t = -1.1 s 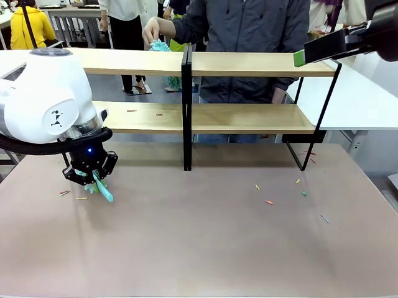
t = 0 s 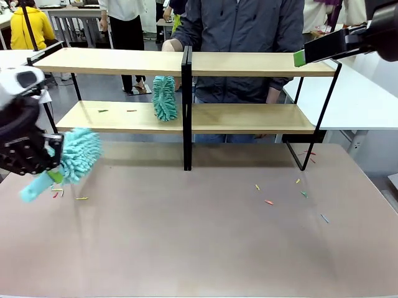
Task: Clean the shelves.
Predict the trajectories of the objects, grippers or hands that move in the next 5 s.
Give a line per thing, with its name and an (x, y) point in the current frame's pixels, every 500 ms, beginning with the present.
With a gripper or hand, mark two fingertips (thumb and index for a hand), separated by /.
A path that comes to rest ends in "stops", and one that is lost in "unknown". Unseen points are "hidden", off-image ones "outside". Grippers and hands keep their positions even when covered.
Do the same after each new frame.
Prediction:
turquoise microfiber duster: (65, 163) (45, 208) (42, 225) (43, 206) (36, 177) (32, 160) hidden hidden hidden hidden (11, 92)
teal microfiber duster: (165, 93) (146, 90) (122, 89) (98, 91) (77, 93) (83, 101) (130, 115) (177, 129) (177, 130) stops
small red scrap: (159, 114) hidden hidden hidden hidden hidden hidden (69, 162) stops
small orange-red scrap: (131, 110) (125, 111) hidden hidden hidden hidden hidden (70, 154) stops
right gripper: (295, 60)/(330, 57) (295, 60)/(330, 57) (295, 60)/(330, 57) (295, 60)/(330, 57) (295, 60)/(330, 57) (295, 60)/(330, 57) (295, 60)/(330, 57) (295, 60)/(330, 57) (303, 72)/(334, 74) (310, 85)/(338, 90) (332, 101)/(350, 115)
hand on the left: (170, 67)/(164, 70) (158, 64)/(151, 68) (143, 63)/(135, 67) (130, 66)/(120, 69) (120, 73)/(107, 75) (125, 83)/(112, 85) (152, 98)/(144, 103) (179, 114)/(176, 121) stops
hand on the right: (260, 129)/(256, 137) (258, 129)/(255, 137) (258, 129)/(254, 137) (258, 129)/(254, 137) (258, 129)/(254, 137) (256, 130)/(252, 138) (253, 131)/(249, 139) (249, 132)/(246, 140) (251, 128)/(247, 137) (252, 125)/(249, 133) (253, 122)/(251, 130)

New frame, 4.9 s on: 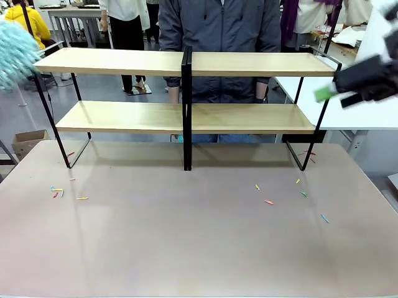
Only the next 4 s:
turquoise microfiber duster: (3, 56) (35, 198) (39, 191) (88, 191) (93, 196) (92, 201) stops
teal microfiber duster: (178, 132) (183, 132) (192, 132) (193, 132) stops
left gripper: outside outside outside (41, 195)/(40, 186) (39, 197)/(43, 186) (21, 197)/(33, 184) outside outside outside
right gripper: (316, 96)/(342, 104) (377, 120)/(373, 150) (368, 125)/(364, 156) (335, 165)/(328, 199) (333, 169)/(326, 203) (338, 164)/(328, 199) (372, 126)/(347, 165) (397, 107)/(368, 147) (394, 109)/(364, 149)
hand on the left: (177, 113)/(173, 121) (179, 113)/(176, 121) (186, 113)/(183, 121) outside outside outside outside outside outside
hand on the right: (253, 122)/(251, 130) (254, 123)/(251, 132) (259, 129)/(256, 138) (260, 133)/(257, 142) (261, 133)/(259, 143) stops

